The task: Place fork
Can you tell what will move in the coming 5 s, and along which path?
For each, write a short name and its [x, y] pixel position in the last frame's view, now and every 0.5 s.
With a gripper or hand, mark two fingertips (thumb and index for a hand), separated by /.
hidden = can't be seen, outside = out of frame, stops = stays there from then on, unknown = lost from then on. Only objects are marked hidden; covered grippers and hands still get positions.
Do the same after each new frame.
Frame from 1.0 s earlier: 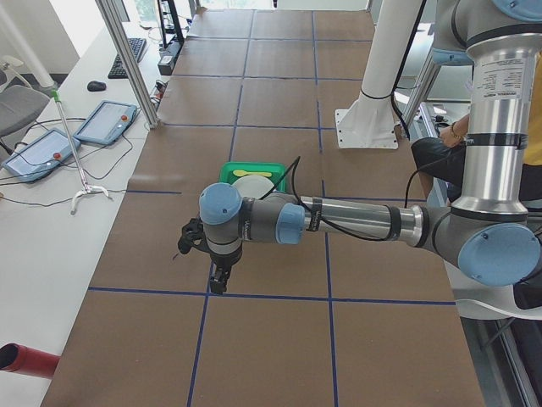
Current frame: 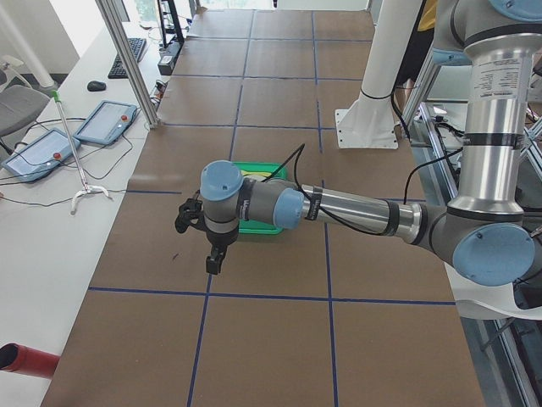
pale plastic fork: hidden [253, 200] [253, 200] [253, 200] [253, 200] [253, 200] [254, 199] [254, 199] [253, 208] [252, 218] [252, 221]
black robot gripper: [213, 274]/[214, 270] [224, 227]/[225, 224] [233, 218]/[234, 215] [242, 214]/[243, 210] [250, 209]/[251, 206] [253, 207]/[254, 203] [254, 204]/[254, 201] [254, 202]/[254, 200] [253, 212]/[253, 209] [252, 222]/[252, 218] [250, 226]/[251, 222]
human hand on the left: outside outside outside outside outside outside outside [80, 47]/[80, 54] [91, 63]/[93, 70] [102, 80]/[106, 86] [102, 81]/[106, 86]
human hand on the right: outside outside outside outside outside outside outside [96, 32]/[102, 36] [97, 40]/[107, 42] [99, 48]/[111, 48] [99, 48]/[111, 48]

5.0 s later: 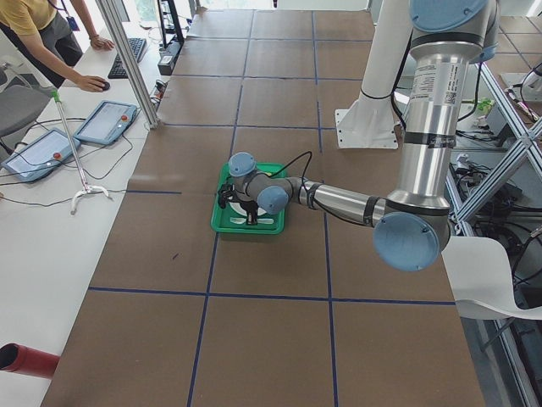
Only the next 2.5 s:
black robot gripper: [252, 225]/[252, 221] [237, 237]/[237, 234] [221, 250]/[223, 247] [219, 269]/[221, 265] [228, 294]/[230, 290] [235, 311]/[236, 307]

